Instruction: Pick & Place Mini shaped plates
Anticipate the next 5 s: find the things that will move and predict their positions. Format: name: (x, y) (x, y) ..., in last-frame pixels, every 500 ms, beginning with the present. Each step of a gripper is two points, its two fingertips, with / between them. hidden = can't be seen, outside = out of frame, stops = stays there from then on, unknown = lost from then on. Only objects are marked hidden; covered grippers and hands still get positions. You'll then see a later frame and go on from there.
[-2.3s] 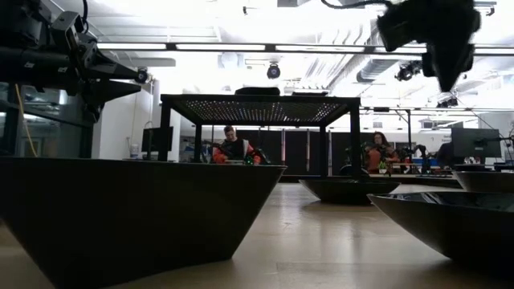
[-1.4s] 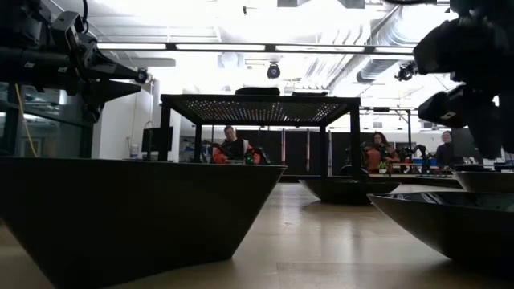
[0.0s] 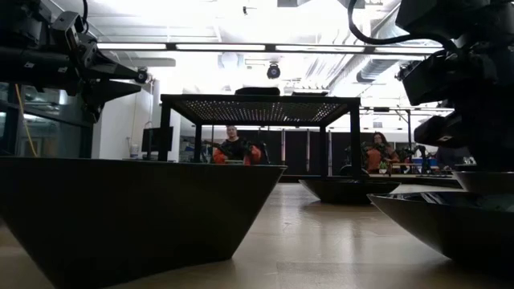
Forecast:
black square mini bowl: (498, 187) (488, 161) (464, 97) (367, 40) (320, 43) (301, 59) (300, 81) (301, 87) (302, 91) (302, 93) (302, 95)
robot's right gripper: (507, 190)/(501, 191) (498, 168)/(497, 169) (468, 101)/(468, 101) (387, 52)/(387, 52) (340, 51)/(340, 51) (314, 64)/(315, 64) (316, 83)/(316, 83) (320, 88)/(320, 88) (315, 91)/(315, 91) (318, 94)/(318, 94) (315, 97)/(315, 97)

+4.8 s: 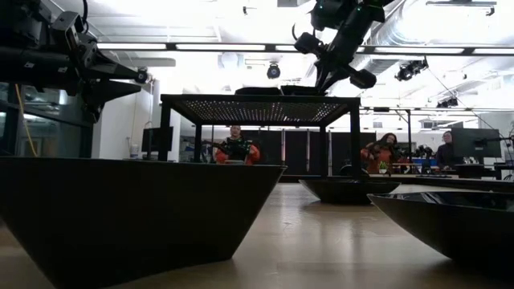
robot's right gripper: (315, 97)/(315, 97) (315, 97)/(316, 97) (312, 95)/(316, 97) (313, 87)/(318, 90) (328, 73)/(332, 76) (375, 52)/(379, 55) (444, 60)/(445, 64) outside outside outside outside

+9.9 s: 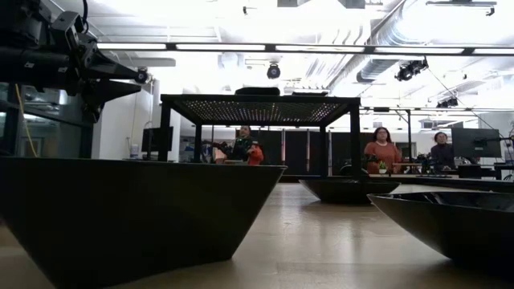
black teardrop mini plate: hidden hidden hidden hidden hidden (484, 3) (399, 1) (346, 1) (318, 7) (285, 28) (267, 26)
robot's right gripper: outside outside outside outside outside outside (400, 0)/(400, 0) (339, 11)/(339, 11) (324, 25)/(324, 25) (294, 39)/(294, 39) (277, 43)/(277, 43)

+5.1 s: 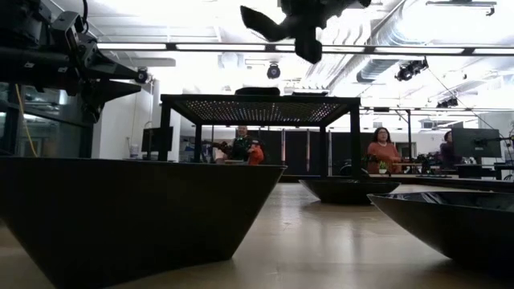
black teardrop mini plate: (264, 25) (264, 42) (264, 60) (263, 74) (262, 74) (260, 74) (260, 75) (260, 77) (261, 79) stops
robot's right gripper: (273, 36)/(273, 36) (279, 45)/(279, 45) (266, 69)/(266, 69) (266, 74)/(266, 74) (255, 69)/(255, 69) (260, 72)/(260, 72) stops

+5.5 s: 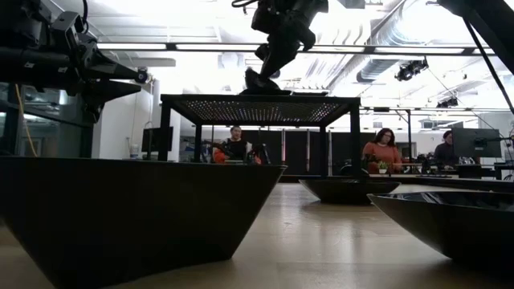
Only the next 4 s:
robot's right gripper: (263, 77)/(262, 78) (263, 70)/(261, 72) (293, 37)/(291, 42) (334, 4)/(332, 13) (360, 17)/(360, 25) (382, 78)/(386, 87) (386, 154)/(398, 161) (392, 172)/(402, 178) (387, 181)/(397, 187)

